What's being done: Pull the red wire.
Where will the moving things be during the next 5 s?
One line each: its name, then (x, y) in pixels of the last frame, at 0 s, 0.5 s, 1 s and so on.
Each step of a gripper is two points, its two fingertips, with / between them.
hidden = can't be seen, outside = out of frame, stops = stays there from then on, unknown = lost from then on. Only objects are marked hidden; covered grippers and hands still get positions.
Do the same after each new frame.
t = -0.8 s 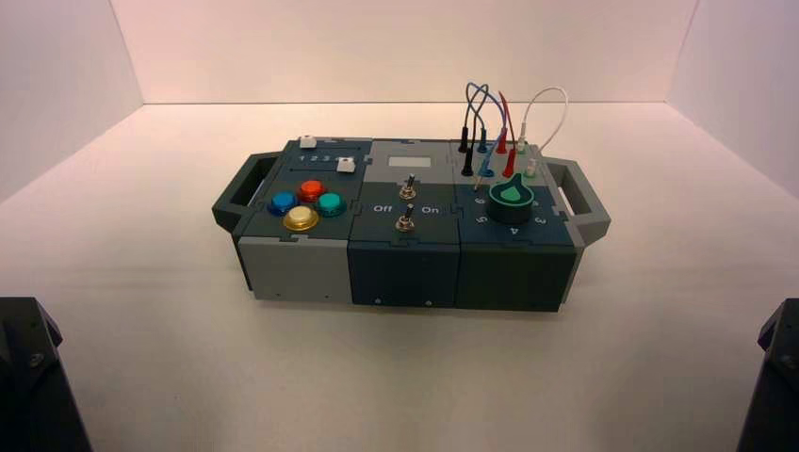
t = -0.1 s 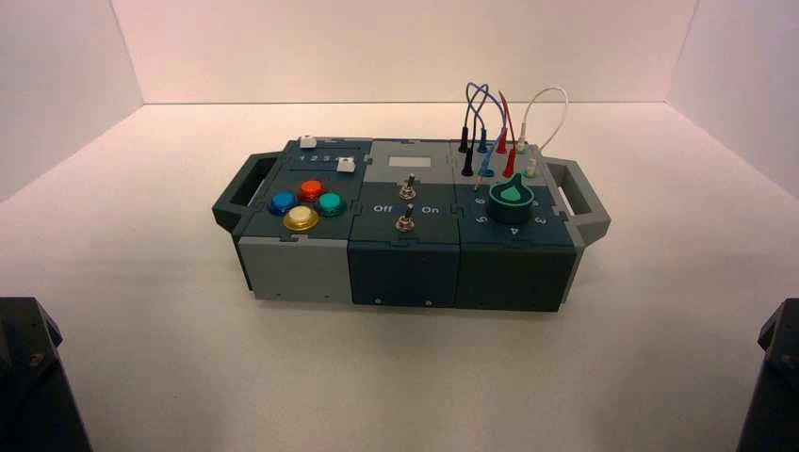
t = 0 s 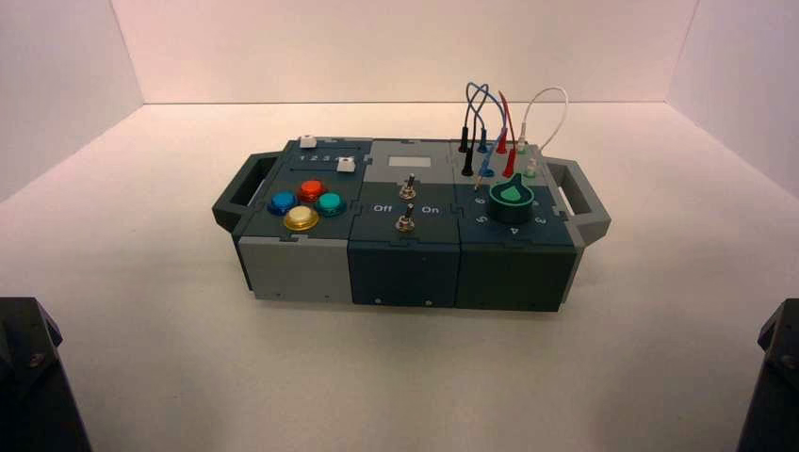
robot's left gripper: outside outside (313, 14)/(313, 14) (382, 108)/(382, 108) (386, 103)/(386, 103) (390, 95)/(390, 95) (390, 86)/(390, 86) stops
robot's right gripper: outside (664, 20)/(664, 20) (633, 41)/(633, 41) (585, 90)/(606, 85) (546, 119)/(592, 106) (515, 146)/(558, 129) (507, 151)/(548, 132) (508, 159)/(548, 138) (505, 160)/(544, 141) (504, 168)/(539, 151) (515, 161)/(524, 157)

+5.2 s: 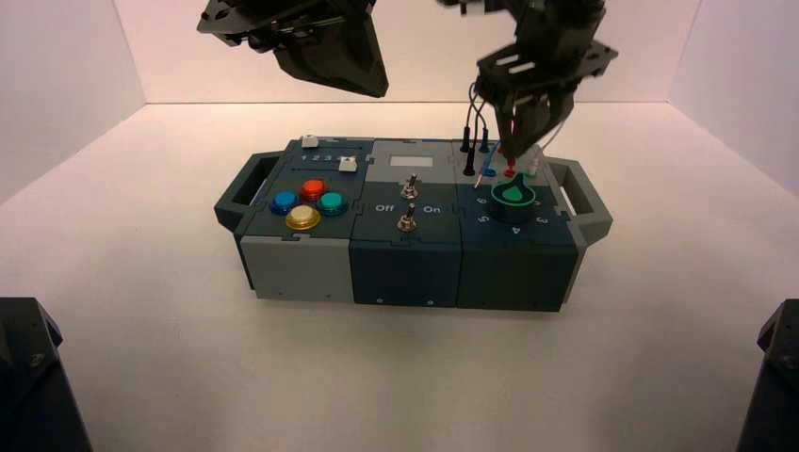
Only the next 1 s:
red wire plug: (512, 154) (521, 130) (528, 152)
robot's right gripper: (514, 148)/(523, 143) (526, 126)/(535, 122) (514, 138)/(554, 120)

